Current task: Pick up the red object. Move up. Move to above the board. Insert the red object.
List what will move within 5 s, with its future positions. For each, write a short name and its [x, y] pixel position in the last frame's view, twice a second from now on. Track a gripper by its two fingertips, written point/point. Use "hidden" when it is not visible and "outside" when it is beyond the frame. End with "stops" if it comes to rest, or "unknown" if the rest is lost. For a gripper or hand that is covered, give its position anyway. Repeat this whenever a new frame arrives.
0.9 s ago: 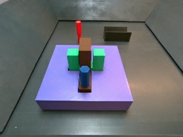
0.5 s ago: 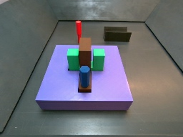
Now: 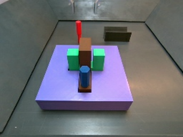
red peg: [79, 32] [79, 32] [79, 32] [79, 32] [79, 32] [78, 32] [75, 31] [75, 30] [75, 31] [74, 25] [73, 21]
gripper: [94, 13]/[74, 12] [91, 19]/[71, 19] [89, 27]/[70, 25] [88, 28]/[69, 27] [87, 32]/[68, 30] [85, 31]/[66, 30] [78, 31]/[69, 30] [79, 30]/[70, 30] [79, 31]/[70, 30] [79, 29]/[70, 28] [77, 4]/[67, 4]

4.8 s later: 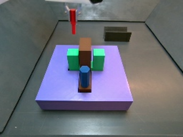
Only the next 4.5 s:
red peg: [73, 21] hidden hidden hidden hidden hidden [92, 19] [87, 27] [86, 33] [87, 43]
gripper: [78, 20]/[69, 20] outside outside outside outside outside [98, 16]/[85, 14] [91, 29]/[79, 26] [92, 32]/[81, 30] [92, 42]/[81, 40]

